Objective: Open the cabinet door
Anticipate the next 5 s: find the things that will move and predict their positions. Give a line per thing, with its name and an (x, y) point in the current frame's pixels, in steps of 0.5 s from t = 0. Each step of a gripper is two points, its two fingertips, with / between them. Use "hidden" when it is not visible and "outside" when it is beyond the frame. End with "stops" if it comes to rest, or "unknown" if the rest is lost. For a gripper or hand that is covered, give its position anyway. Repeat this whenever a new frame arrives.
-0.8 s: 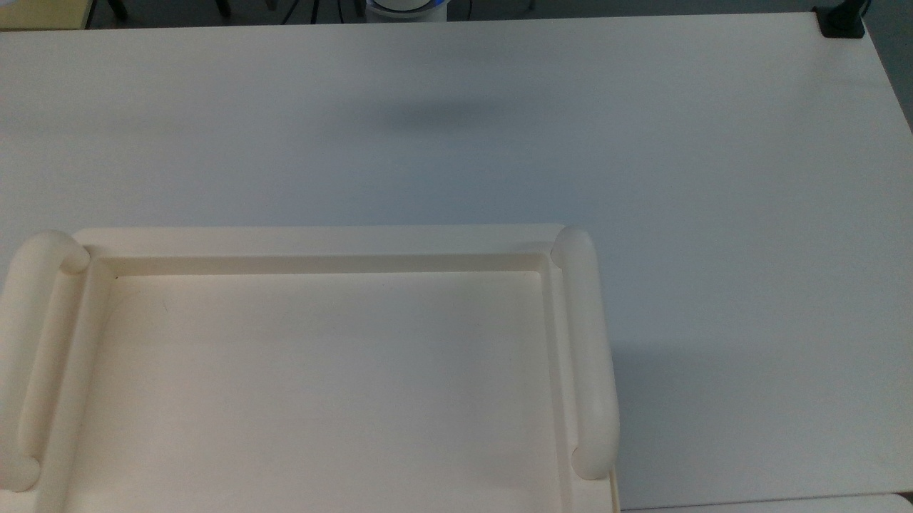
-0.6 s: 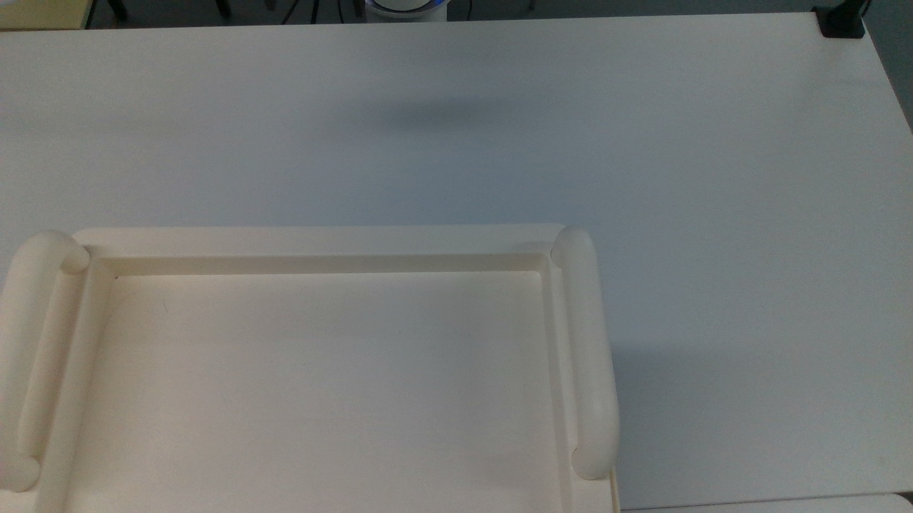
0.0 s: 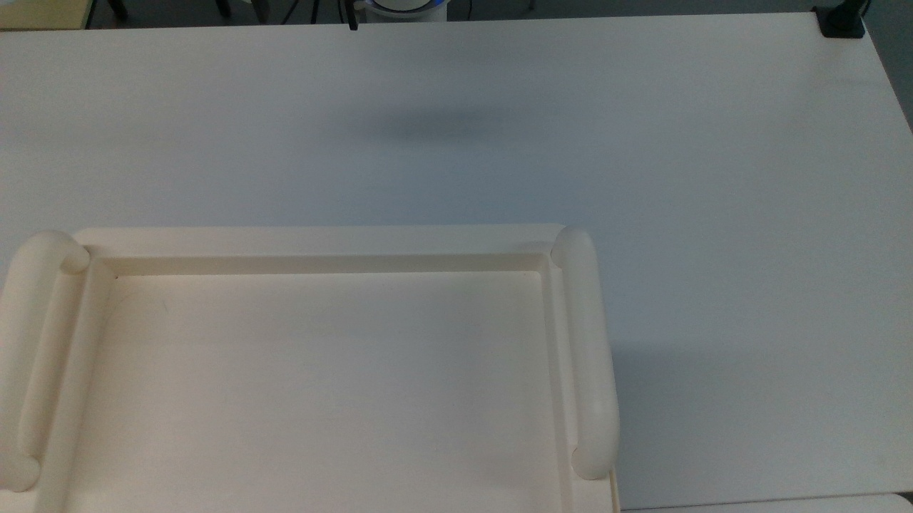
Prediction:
cream cabinet door: hidden hidden hidden hidden hidden hidden hidden (349, 274) (324, 225) (273, 188) (231, 177)
gripper: (273, 23)/(355, 29) (320, 91)/(407, 85) (406, 156)/(495, 146) (436, 244)/(516, 240) (436, 274)/(508, 272) (451, 280)/(501, 278) (478, 279)/(495, 279) (472, 237)/(488, 237) (395, 139)/(435, 141) outside/(374, 1) outside

